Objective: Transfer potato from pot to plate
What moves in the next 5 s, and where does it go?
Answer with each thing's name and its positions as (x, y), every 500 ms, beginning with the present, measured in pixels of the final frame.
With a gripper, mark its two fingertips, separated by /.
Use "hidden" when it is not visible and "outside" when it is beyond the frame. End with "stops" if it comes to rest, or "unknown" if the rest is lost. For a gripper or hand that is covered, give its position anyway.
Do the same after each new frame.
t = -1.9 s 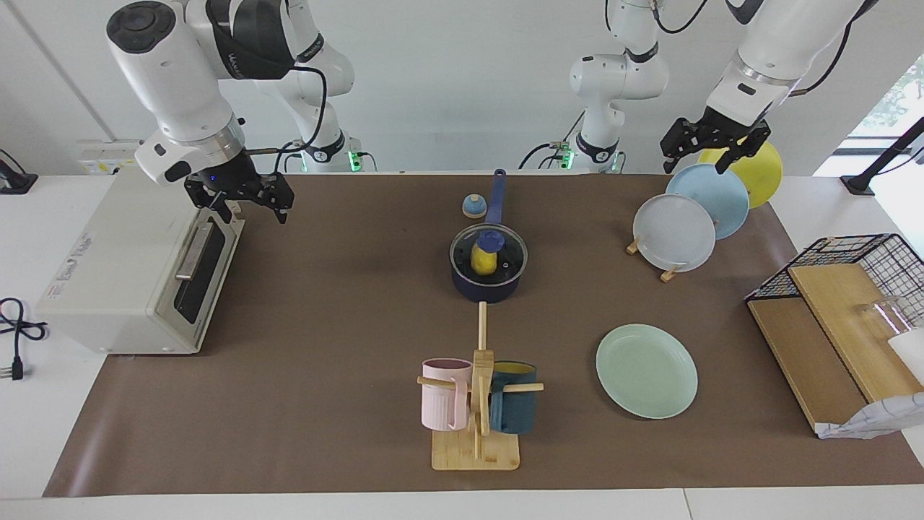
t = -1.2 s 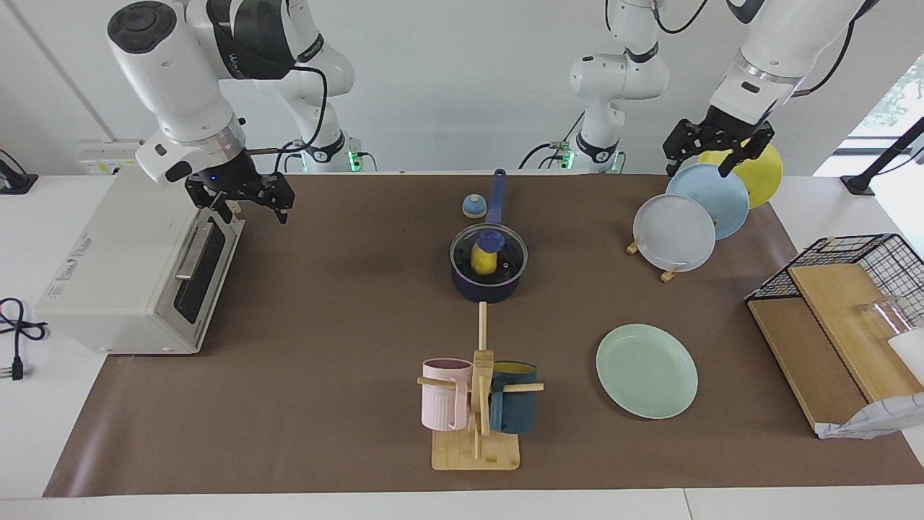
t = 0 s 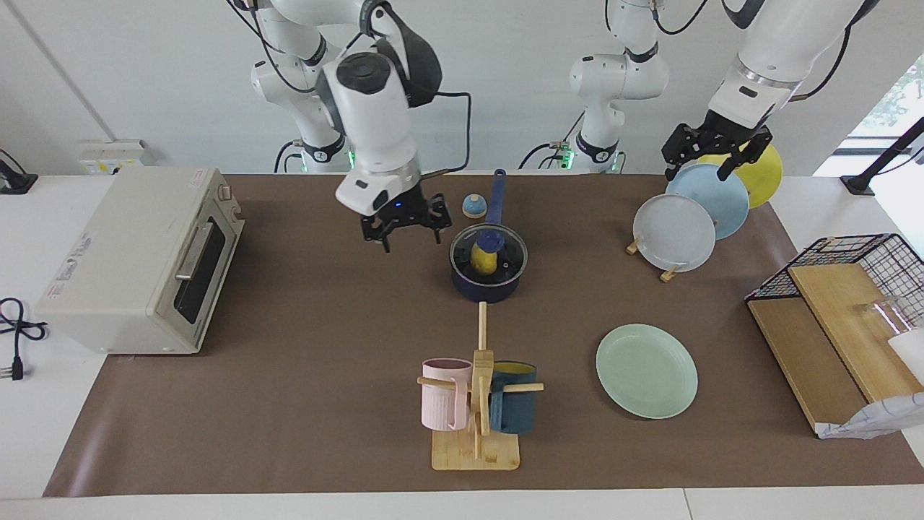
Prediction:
glass lid with blue knob: (488, 254) (488, 254) (488, 254) (488, 254) (486, 253) (473, 255) (398, 285) (324, 314) (303, 321) stops
robot's left gripper: (672, 177)/(721, 176) (670, 175)/(719, 175) (668, 175)/(716, 174) (667, 175)/(715, 174) (670, 176)/(717, 174) (666, 177)/(713, 176) (638, 187)/(686, 187) (557, 208)/(601, 207) (491, 237)/(531, 236) (475, 249)/(514, 248) (469, 255)/(506, 252)
robot's right gripper: (393, 248)/(439, 240) (462, 237)/(505, 232) (478, 243)/(518, 238) (474, 248)/(513, 243) (478, 252)/(505, 248) (475, 250)/(498, 247) (391, 290)/(411, 285) (304, 316)/(325, 310) (294, 324)/(315, 319) (287, 328)/(323, 316) (260, 289)/(307, 277)

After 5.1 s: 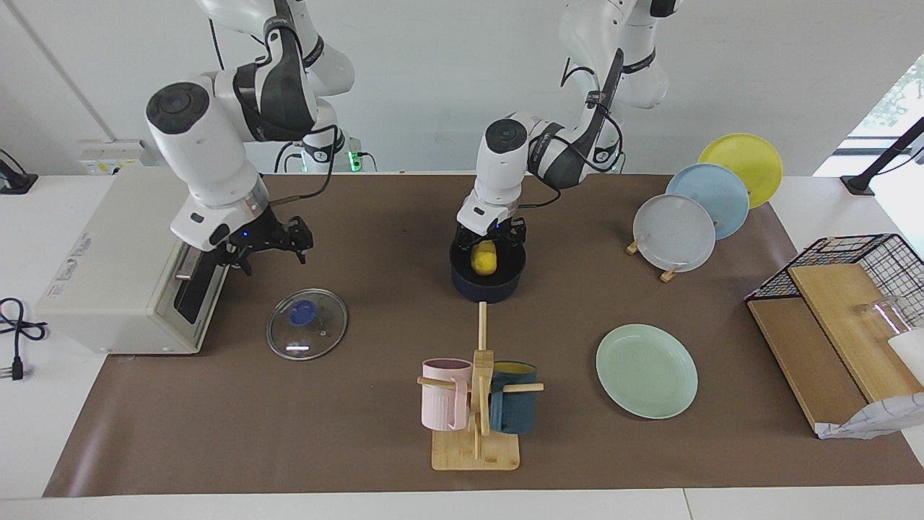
yellow potato: (484, 257) (484, 257) (484, 257) (482, 258) (491, 260) (504, 261) (570, 254) (646, 281) (666, 330) (655, 366) (650, 368)
robot's left gripper: (469, 255)/(505, 251) (466, 255)/(502, 251) (461, 255)/(497, 251) (465, 257)/(489, 254) (468, 258)/(490, 256) (491, 259)/(514, 256) (559, 241)/(584, 238) (648, 271)/(673, 269) (661, 325)/(686, 325) (646, 359)/(670, 359) (644, 357)/(681, 357)
robot's right gripper: (251, 271)/(300, 261) (215, 224)/(267, 219) (215, 224)/(265, 222) (210, 220)/(260, 219) (196, 216)/(246, 216) (191, 216)/(240, 217) stops

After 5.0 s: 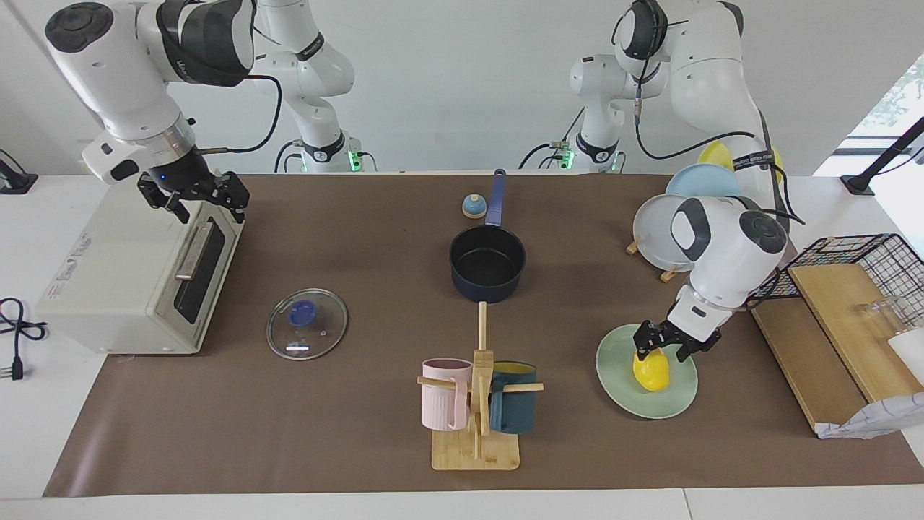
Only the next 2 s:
robot's left gripper: (644, 357)/(678, 358) (678, 313)/(722, 311) (702, 202)/(749, 201) (691, 170)/(738, 168) (697, 164)/(744, 162)

